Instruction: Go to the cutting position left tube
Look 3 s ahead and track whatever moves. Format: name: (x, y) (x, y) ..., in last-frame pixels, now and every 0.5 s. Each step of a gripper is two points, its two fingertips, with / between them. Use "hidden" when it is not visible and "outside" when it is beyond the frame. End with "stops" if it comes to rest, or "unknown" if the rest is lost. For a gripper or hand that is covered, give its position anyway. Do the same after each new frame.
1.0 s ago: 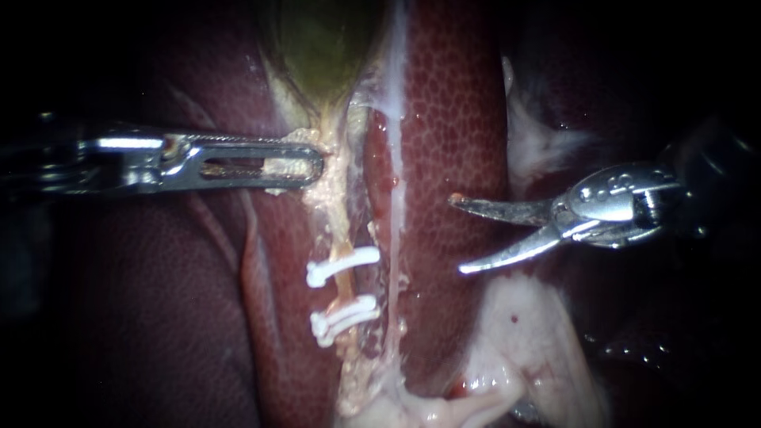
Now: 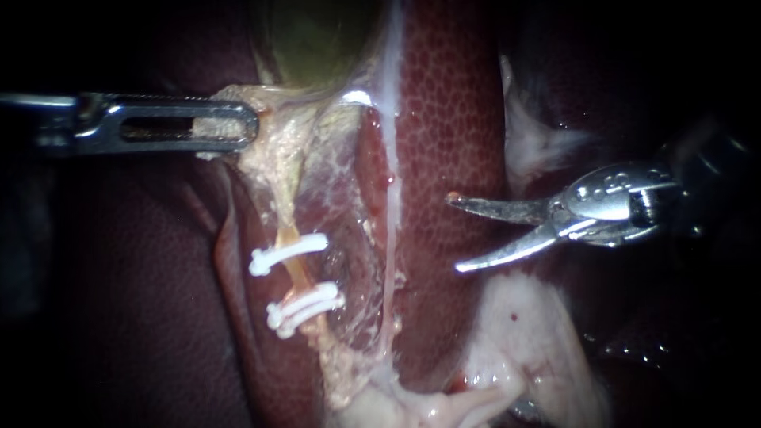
yellowish duct with white clips: (293, 245) (294, 246) (294, 247) (290, 249) (287, 251) (283, 252) (279, 253)
left gripper: (259, 121)/(257, 131) (260, 124)/(258, 133) (263, 125)/(260, 134) (264, 126)/(262, 135) (266, 127)/(264, 136) (270, 128)/(268, 138) (274, 129)/(271, 139)
right gripper: (447, 199)/(457, 267) (383, 234)/(379, 292) (313, 266)/(307, 321) (305, 271)/(295, 325) (297, 275)/(284, 329) (279, 281)/(254, 325) (260, 283)/(227, 319)

